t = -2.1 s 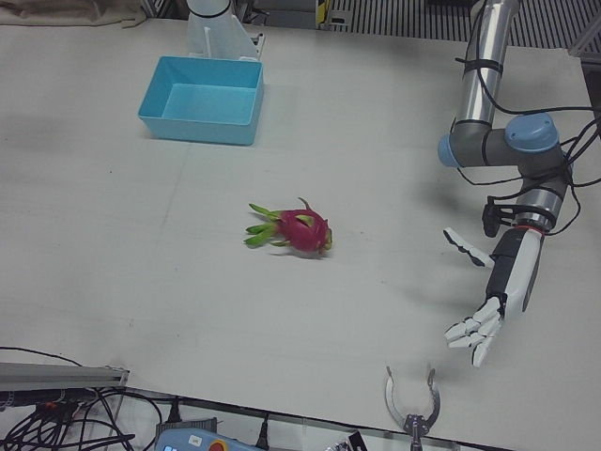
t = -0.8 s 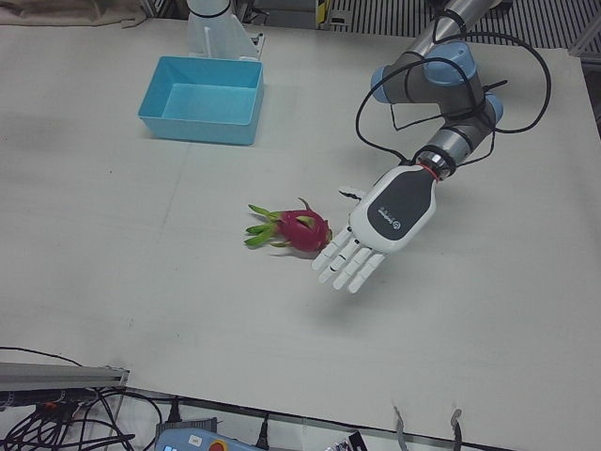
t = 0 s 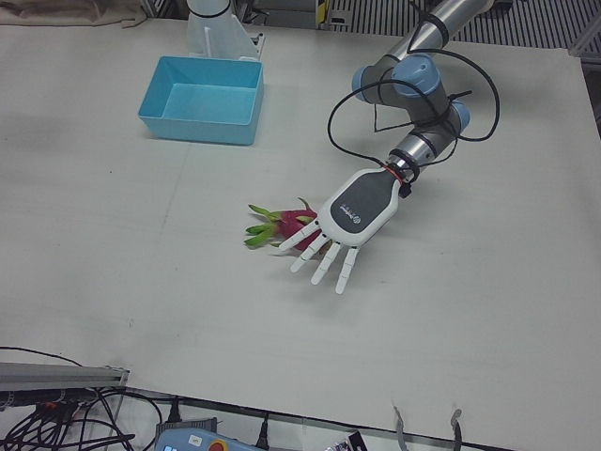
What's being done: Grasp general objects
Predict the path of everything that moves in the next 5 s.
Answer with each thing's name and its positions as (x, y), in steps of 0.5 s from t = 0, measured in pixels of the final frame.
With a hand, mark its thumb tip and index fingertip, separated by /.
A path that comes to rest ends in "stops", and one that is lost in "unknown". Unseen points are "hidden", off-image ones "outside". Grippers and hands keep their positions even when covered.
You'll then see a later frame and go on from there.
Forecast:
pink dragon fruit: (295, 229) (295, 229) (295, 229) (295, 228) (294, 225) (288, 225) (283, 226) (280, 226) (279, 226) (275, 226) (271, 226)
white robot hand: (329, 210)/(280, 248) (325, 214)/(282, 252) (321, 218)/(285, 255) (320, 221)/(292, 254) (320, 220)/(300, 247) (317, 217)/(296, 245) (315, 213)/(291, 243) (308, 211)/(276, 246) (294, 208)/(249, 254) (284, 205)/(241, 250) (274, 202)/(232, 246)

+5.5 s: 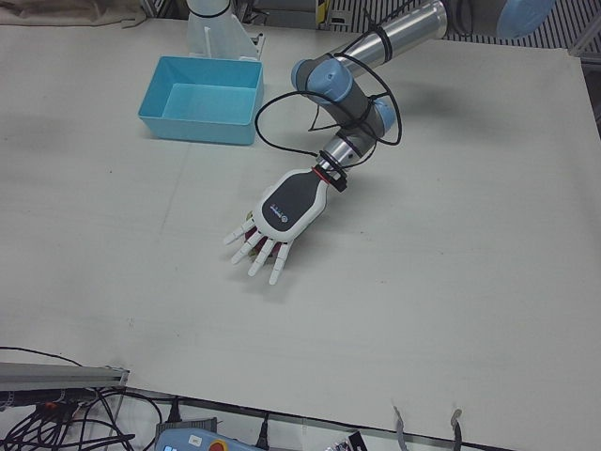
pink dragon fruit: (267, 225) (253, 219) (239, 212) (238, 213) (239, 215) (239, 215) (244, 216) (249, 218) stops
white robot hand: (265, 199)/(224, 242) (254, 193)/(214, 237) (243, 187)/(203, 232) (228, 182)/(189, 222) (217, 180)/(178, 214) (223, 185)/(184, 224) (224, 188)/(185, 227) (225, 191)/(185, 229) (227, 194)/(187, 229) (229, 197)/(193, 229) (231, 200)/(200, 228)

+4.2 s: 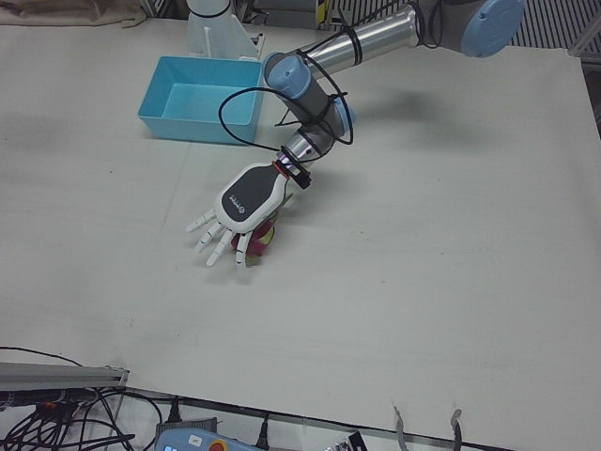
pink dragon fruit: (256, 223) (254, 219) (253, 217) (253, 215) (252, 211) (251, 207) (250, 203) (249, 203) stops
white robot hand: (227, 195)/(188, 229) (230, 198)/(195, 229) (231, 200)/(202, 228) (232, 201)/(206, 226) (227, 194)/(202, 218) (224, 190)/(201, 211) (221, 186)/(201, 203) (223, 185)/(198, 205) (228, 185)/(194, 212) (233, 186)/(190, 220) (238, 188)/(197, 223)

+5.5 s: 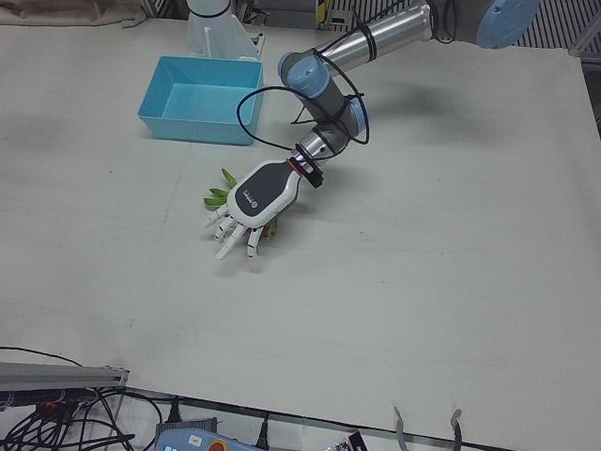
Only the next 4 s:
pink dragon fruit: (247, 208) (250, 207) (253, 206) (236, 191) (207, 167) (177, 143) (175, 117) (188, 92) (199, 77)
white robot hand: (243, 191)/(206, 225) (246, 192)/(217, 224) (250, 194)/(228, 222) (232, 179)/(213, 207) (201, 154)/(181, 183) (169, 129)/(149, 158) (166, 102)/(146, 132) (179, 78)/(159, 107) (190, 63)/(170, 92)

